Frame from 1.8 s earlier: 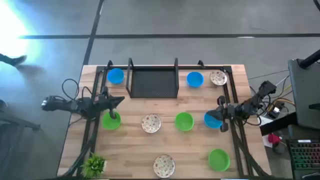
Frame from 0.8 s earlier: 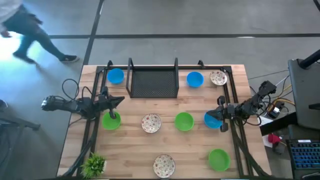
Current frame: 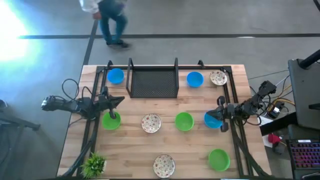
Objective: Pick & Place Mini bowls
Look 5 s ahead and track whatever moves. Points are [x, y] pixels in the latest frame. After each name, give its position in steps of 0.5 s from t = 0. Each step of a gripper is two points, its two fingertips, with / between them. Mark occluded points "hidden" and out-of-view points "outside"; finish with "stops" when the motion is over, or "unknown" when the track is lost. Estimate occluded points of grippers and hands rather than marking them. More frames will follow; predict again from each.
robot's right gripper: [206, 113]/[206, 113] [208, 110]/[208, 110] [209, 101]/[209, 101] [216, 89]/[216, 89] [223, 81]/[223, 81] [230, 74]/[230, 74] [219, 87]/[219, 87] [217, 90]/[217, 90] [217, 77]/[217, 77] [206, 75]/[206, 75] [208, 71]/[208, 71]

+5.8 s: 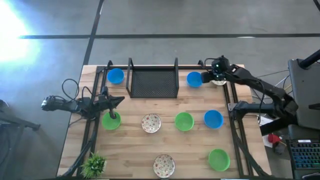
robot's right gripper: [207, 75]/[207, 75] [207, 76]/[208, 76] [208, 79]/[212, 77] [208, 82]/[213, 80] [209, 84]/[213, 82] [211, 82]/[212, 82] [211, 82]/[211, 82] [212, 82]/[212, 82] [214, 79]/[214, 79] [211, 78]/[211, 78] [211, 78]/[211, 78]

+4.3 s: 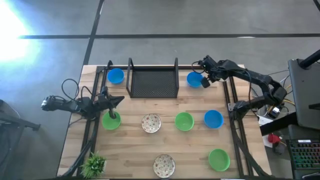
white floral mini bowl: [218, 73] hidden hidden hidden hidden [206, 58] [198, 60] [191, 62] [185, 65] [180, 68] [179, 69]
robot's left gripper: [125, 98]/[125, 98] [124, 97]/[124, 97] [124, 94]/[124, 94] [129, 91]/[129, 91] [136, 86]/[136, 86] [143, 80]/[143, 80] [146, 77]/[146, 77] [150, 74]/[152, 77] [153, 70]/[157, 73] [159, 68]/[163, 70] [164, 66]/[167, 68]
robot's right gripper: [212, 78]/[212, 78] [211, 78]/[211, 78] [211, 78]/[211, 78] [211, 78]/[211, 78] [208, 74]/[208, 74] [202, 69]/[202, 69] [195, 72]/[195, 71] [191, 73]/[191, 73] [186, 75]/[186, 75] [183, 77]/[183, 77] [182, 79]/[181, 79]

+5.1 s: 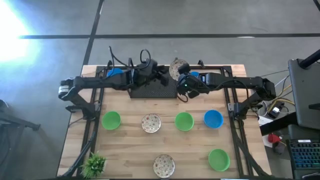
robot's left gripper: [164, 65]/[168, 68] [166, 67]/[170, 70] [167, 66]/[171, 68] [169, 69]/[172, 70] stops

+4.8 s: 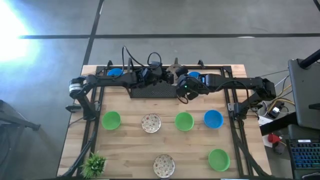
white floral mini bowl: [176, 75] [176, 75] [175, 74] [173, 72] [169, 72] [159, 73] [150, 74] [146, 75] [143, 75] stops
robot's left gripper: [169, 70]/[169, 71] [169, 70]/[169, 70] [168, 70]/[168, 70] [167, 68]/[167, 68] [163, 66]/[164, 66] [153, 68]/[153, 68] [146, 68]/[146, 68] [145, 67]/[145, 67] [143, 69]/[143, 69] stops
robot's right gripper: [180, 83]/[178, 79] [180, 84]/[178, 78] [180, 83]/[178, 78] [181, 83]/[180, 77] [185, 81]/[185, 74] [187, 80]/[188, 73] stops

